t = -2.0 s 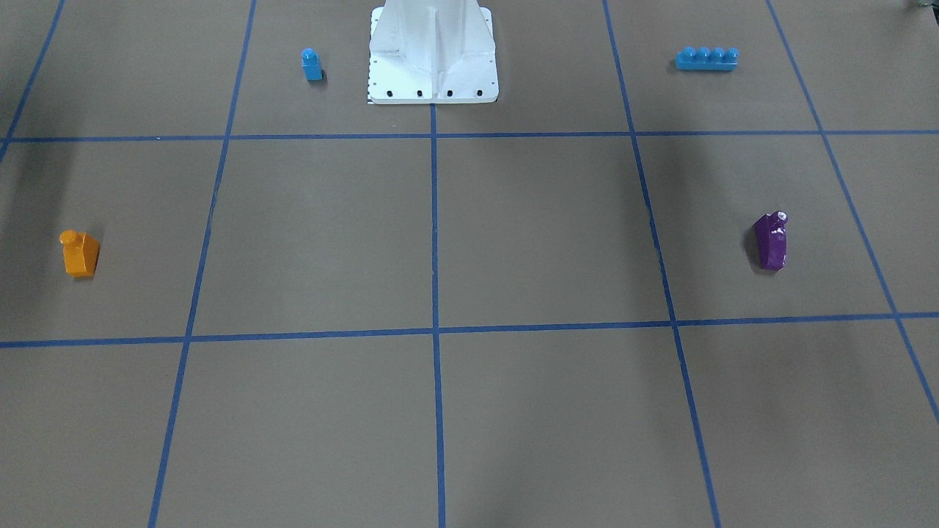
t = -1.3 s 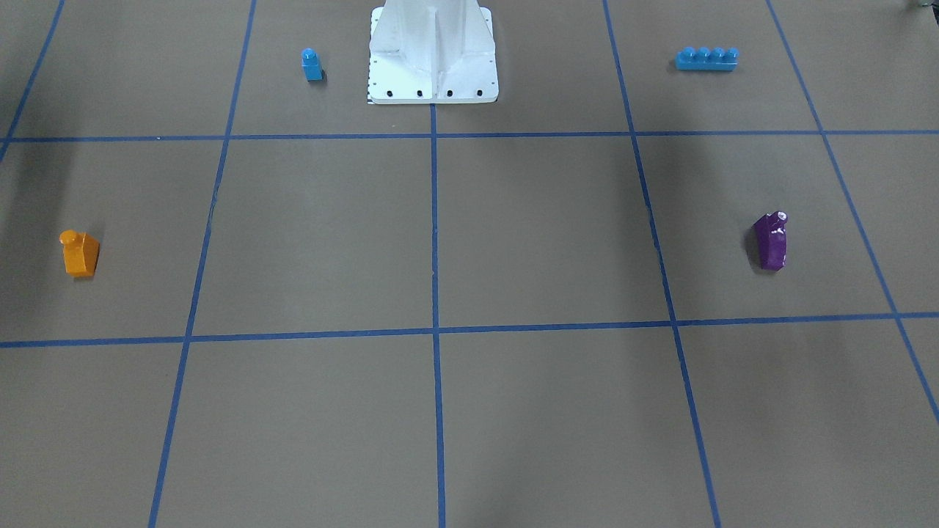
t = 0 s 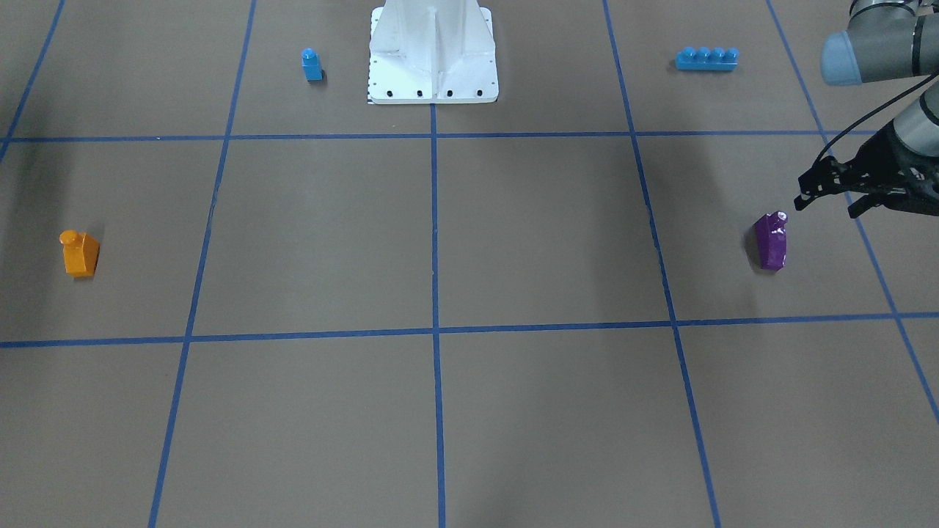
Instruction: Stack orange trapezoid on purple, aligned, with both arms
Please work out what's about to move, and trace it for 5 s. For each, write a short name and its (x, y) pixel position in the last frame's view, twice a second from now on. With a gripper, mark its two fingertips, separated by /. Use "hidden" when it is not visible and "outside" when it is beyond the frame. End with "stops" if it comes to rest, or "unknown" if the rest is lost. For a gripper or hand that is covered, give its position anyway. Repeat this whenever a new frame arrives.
purple trapezoid block: (772, 241) (772, 241) (772, 241) (770, 240) (750, 235) (729, 230) (690, 229) (550, 248) (510, 265) (470, 282) (433, 298)
robot's left gripper: (851, 216)/(800, 208) (816, 217)/(767, 213) (807, 227)/(759, 222) (797, 231)/(754, 225) (780, 231)/(762, 229) (763, 215)/(745, 212) (704, 211)/(683, 208) (566, 234)/(546, 227) (466, 265)/(448, 257) (450, 292)/(433, 283) (460, 297)/(423, 275)

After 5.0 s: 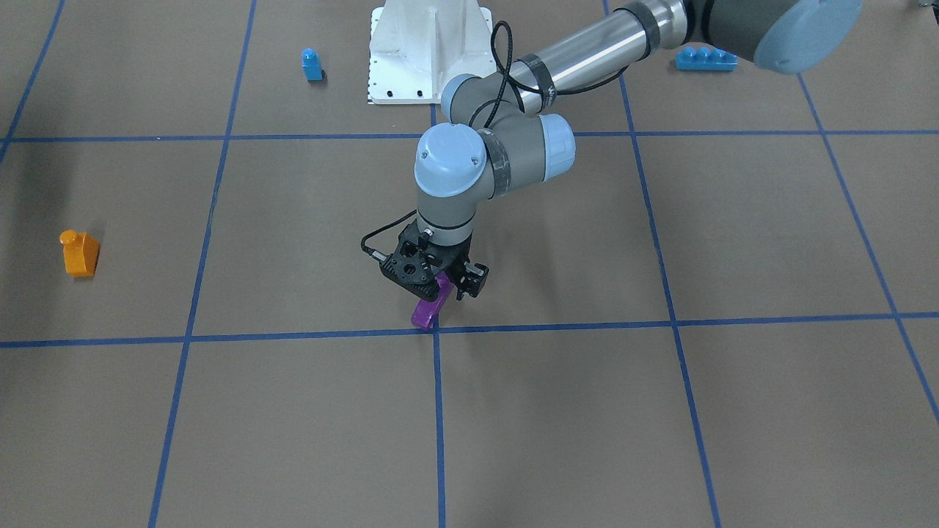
orange trapezoid block: (79, 254) (79, 254) (79, 254) (79, 254) (79, 254) (79, 254) (79, 254) (103, 254) (148, 256) (205, 260) (301, 272)
robot's left gripper: (459, 297)/(424, 276) (473, 307)/(422, 283) (536, 276)/(473, 255) (659, 252)/(593, 229) (691, 251)/(624, 228) (697, 252)/(631, 229) (698, 252)/(632, 229) (702, 252)/(635, 229) (784, 260)/(714, 236) (886, 255)/(813, 233) (903, 245)/(831, 226)
robot's right gripper: outside outside (24, 247)/outside (81, 237)/(26, 244) (107, 241)/(54, 248) (110, 253)/(59, 258) (111, 254)/(67, 258) (103, 253)/(83, 256) (119, 250)/(100, 252) (244, 254)/(223, 250) (389, 279)/(369, 270)

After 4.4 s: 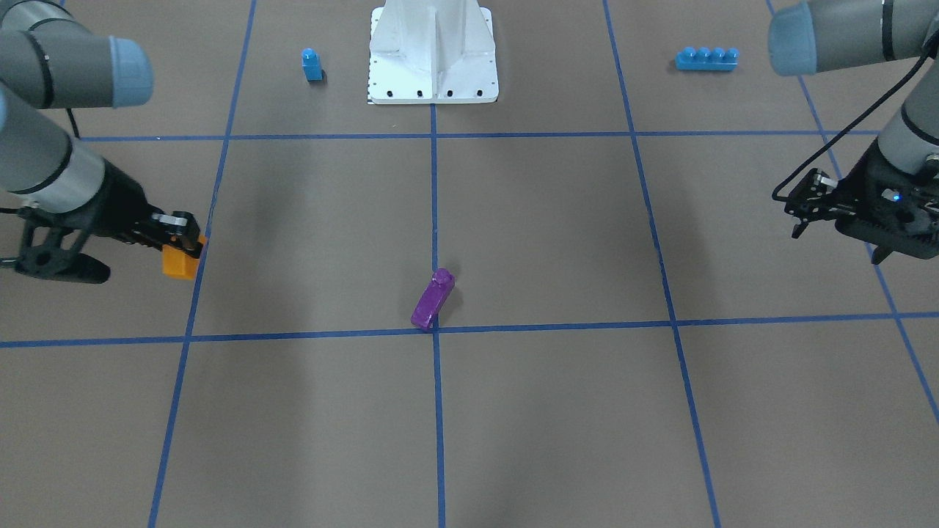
orange trapezoid block: (182, 257) (278, 269) (375, 281) (437, 287) stops
robot's left gripper: (870, 260)/(797, 236) (902, 246)/(830, 227) stops
robot's right gripper: (207, 255)/(186, 253) (362, 270)/(342, 262) (434, 300)/(415, 289) (458, 290)/(439, 280) (457, 287)/(439, 279) (449, 290)/(431, 281) stops

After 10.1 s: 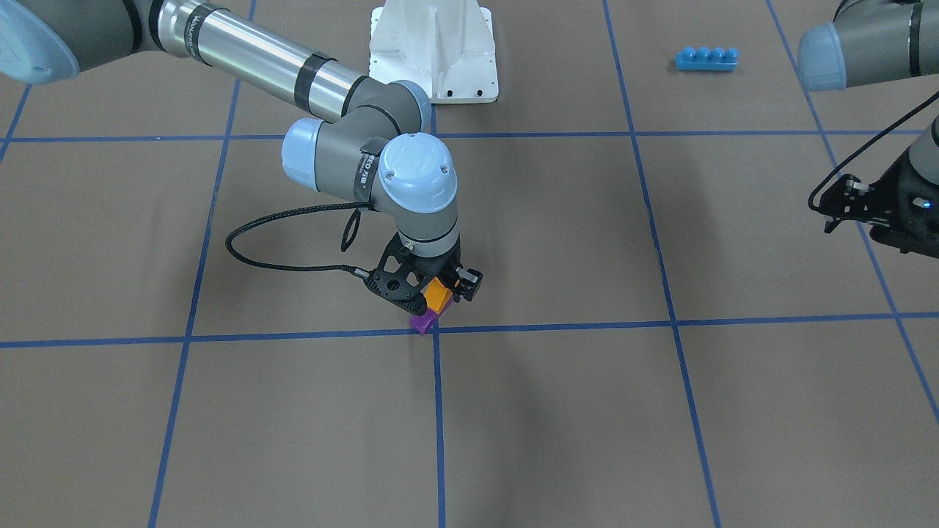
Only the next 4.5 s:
robot's left gripper: (901, 248)/(831, 230) (902, 248)/(831, 230) (906, 247)/(834, 229) (912, 244)/(839, 227) outside/(883, 211) outside/(919, 186) outside/(937, 167) outside stops
robot's right gripper: (461, 302)/(429, 285) (462, 298)/(413, 273) (355, 266)/(297, 247) (141, 269)/(73, 264) outside outside outside outside outside outside

